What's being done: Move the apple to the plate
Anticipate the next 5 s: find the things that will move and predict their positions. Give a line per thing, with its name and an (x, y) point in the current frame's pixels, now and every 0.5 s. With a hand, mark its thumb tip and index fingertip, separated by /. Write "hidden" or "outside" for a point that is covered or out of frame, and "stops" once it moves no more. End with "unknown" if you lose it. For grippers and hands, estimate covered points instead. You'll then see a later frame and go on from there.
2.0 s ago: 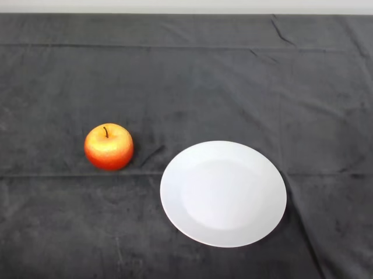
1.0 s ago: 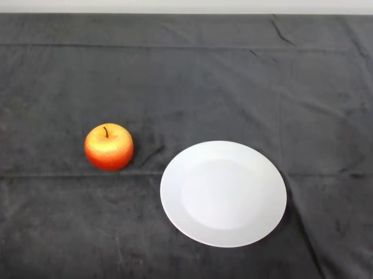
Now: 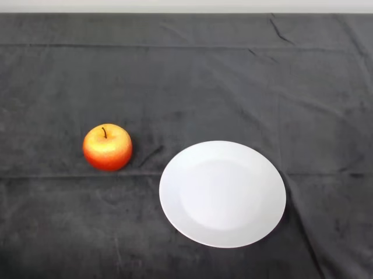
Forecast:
red and yellow apple: (108, 146) (108, 146) (108, 146) (108, 146) (108, 146) (108, 146) (108, 146) (115, 145) (121, 119) (148, 103) (185, 126)
black robot hand: outside outside (37, 178)/(0, 105) (81, 182)/(0, 102) (110, 188)/(37, 101) (125, 189)/(61, 101) (145, 182)/(104, 105) (144, 167)/(128, 117) (143, 146)/(134, 90) (174, 128)/(163, 68) (207, 155)/(206, 94)

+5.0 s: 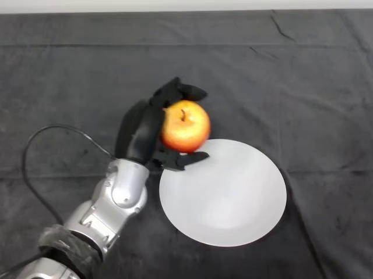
red and yellow apple: (185, 126) (206, 145) (223, 169) (227, 180) (226, 174) stops
black robot hand: (207, 155)/(206, 94) (226, 176)/(232, 115) (240, 202)/(253, 143) (242, 213)/(256, 153) (238, 210)/(237, 110) (200, 183)/(180, 68) (187, 158)/(145, 40) (133, 113)/(51, 0) (77, 99)/(0, 0) (15, 85)/(0, 0) outside

